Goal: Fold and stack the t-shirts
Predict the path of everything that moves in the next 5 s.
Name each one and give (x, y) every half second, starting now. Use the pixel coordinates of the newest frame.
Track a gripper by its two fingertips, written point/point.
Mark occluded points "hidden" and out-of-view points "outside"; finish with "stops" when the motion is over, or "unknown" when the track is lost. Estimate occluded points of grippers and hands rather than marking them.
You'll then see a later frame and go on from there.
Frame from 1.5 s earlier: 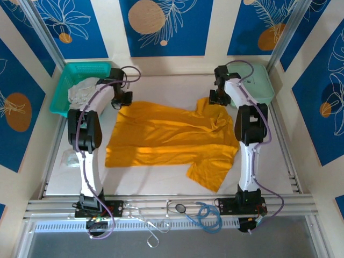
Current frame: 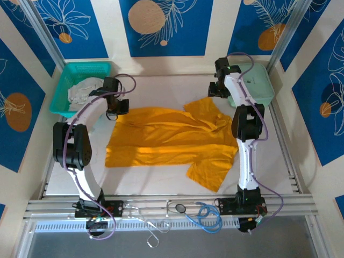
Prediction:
orange t-shirt: (174, 141) (174, 141) (174, 141) (174, 139) (173, 125) (173, 134) (170, 152) (168, 138) (166, 127) (167, 123) (168, 121)
robot's left gripper: (125, 111)/(126, 111) (127, 112)/(127, 112) (129, 115)/(129, 115) (125, 111)/(125, 111) (94, 91)/(94, 91) (41, 109)/(42, 109) (22, 117)/(22, 117) (62, 93)/(63, 93) (109, 86)/(109, 86) (112, 84)/(112, 84) (113, 98)/(113, 98)
robot's right gripper: (212, 97)/(220, 97) (208, 102)/(215, 102) (213, 102)/(214, 102) (211, 96)/(212, 96) (242, 78)/(242, 78) (309, 98)/(309, 98) (304, 101)/(305, 101) (248, 67)/(249, 67) (224, 63)/(224, 63) (218, 74)/(219, 74) (215, 91)/(216, 91)

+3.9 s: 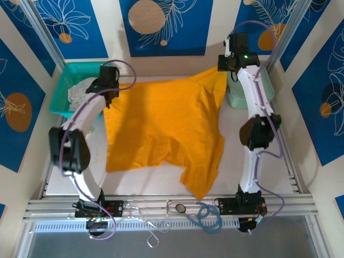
orange t-shirt: (166, 128) (167, 124) stops
robot's left gripper: (105, 87)/(105, 87) (112, 84)/(112, 84) (112, 95)/(113, 95) (108, 106)/(117, 106) (101, 95)/(120, 95) (108, 91)/(127, 92) (114, 102)/(134, 103) (115, 105)/(134, 107) (115, 105)/(134, 106) (114, 105)/(133, 106) (114, 108)/(134, 109)
robot's right gripper: (226, 64)/(227, 64) (219, 72)/(219, 72) (216, 88)/(216, 87) (215, 106)/(216, 106) (209, 114)/(218, 114) (202, 93)/(211, 93) (195, 99)/(201, 100) (195, 98)/(198, 99) (195, 101)/(196, 101) (190, 106)/(190, 107) (191, 118)/(197, 119)

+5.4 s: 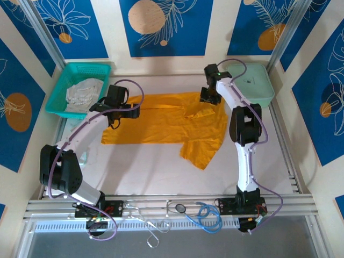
robot's left gripper: (116, 108)/(135, 110) (116, 109)/(136, 111) (118, 110)/(138, 112) (113, 114)/(133, 114) (94, 142)/(107, 137) (97, 150)/(103, 144) (99, 147)/(104, 142) (100, 147)/(104, 143) (102, 145)/(102, 144) (107, 136)/(107, 136) (108, 129)/(109, 129)
robot's right gripper: (204, 102)/(211, 103) (206, 107)/(212, 108) (210, 116)/(213, 117) (212, 127)/(215, 128) (216, 133)/(219, 133) (215, 137)/(217, 138) (215, 138)/(217, 138) (214, 138)/(216, 138) (211, 138)/(215, 139) (204, 125)/(214, 119) (203, 173)/(204, 159)

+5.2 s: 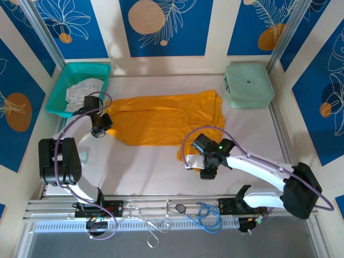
orange t-shirt: (168, 124) (168, 124) (168, 125) (172, 132) (176, 137) (176, 136) (173, 131) (172, 130) stops
robot's left gripper: (108, 128)/(108, 127) (108, 127)/(108, 127) (108, 128)/(108, 127) (107, 136)/(107, 136) (102, 140)/(103, 140) (106, 138)/(106, 138) (108, 133)/(108, 133) (111, 131)/(111, 131) (111, 128)/(111, 128) (104, 127)/(115, 122) (97, 116)/(116, 109)
robot's right gripper: (205, 174)/(205, 161) (203, 173)/(202, 163) (201, 167)/(201, 167) (219, 168)/(219, 167) (225, 171)/(225, 171) (218, 145)/(218, 145) (215, 125)/(215, 124) (211, 119)/(211, 119) (213, 120)/(213, 120) (210, 119)/(216, 115) (205, 128)/(212, 129)

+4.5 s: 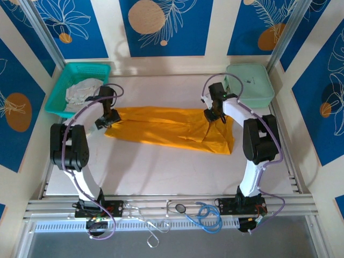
robot's left gripper: (103, 126)/(115, 121) (97, 116)/(116, 109) (97, 121)/(117, 115) (97, 121)/(117, 115) (98, 122)/(118, 116) (105, 124)/(125, 120) (105, 125)/(125, 121) (106, 125)/(126, 122) (106, 124)/(126, 121) (109, 125)/(128, 122) (128, 110)/(136, 110)
robot's right gripper: (210, 118)/(216, 114) (205, 129)/(212, 131) (198, 137)/(204, 141) (194, 128)/(199, 131) (190, 116)/(196, 119) (200, 141)/(206, 143) (200, 142)/(204, 144) (200, 140)/(202, 141) (198, 131)/(198, 131) (189, 123)/(194, 124) (201, 125)/(204, 126)

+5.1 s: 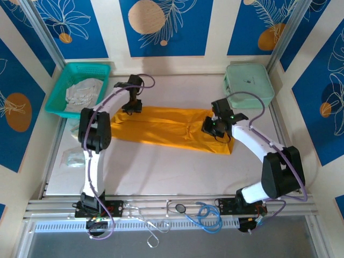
orange t-shirt: (171, 129) (169, 131) (166, 135) (166, 137) (170, 137) (172, 135) (174, 132) (175, 128) stops
robot's left gripper: (130, 111)/(137, 111) (126, 123)/(133, 124) (122, 146)/(130, 145) (146, 160)/(154, 160) (148, 145)/(164, 145) (138, 169)/(146, 169) (138, 172)/(145, 171) (140, 171)/(146, 170) (150, 169)/(163, 168) (155, 166)/(168, 165) (175, 168)/(188, 169)
robot's right gripper: (205, 129)/(207, 130) (215, 139)/(215, 139) (205, 115)/(205, 115) (192, 98)/(193, 98) (194, 92)/(194, 93) (193, 136)/(193, 136) (190, 132)/(190, 132) (191, 122)/(191, 122) (192, 129)/(192, 129) (194, 151)/(194, 151) (208, 143)/(208, 144)

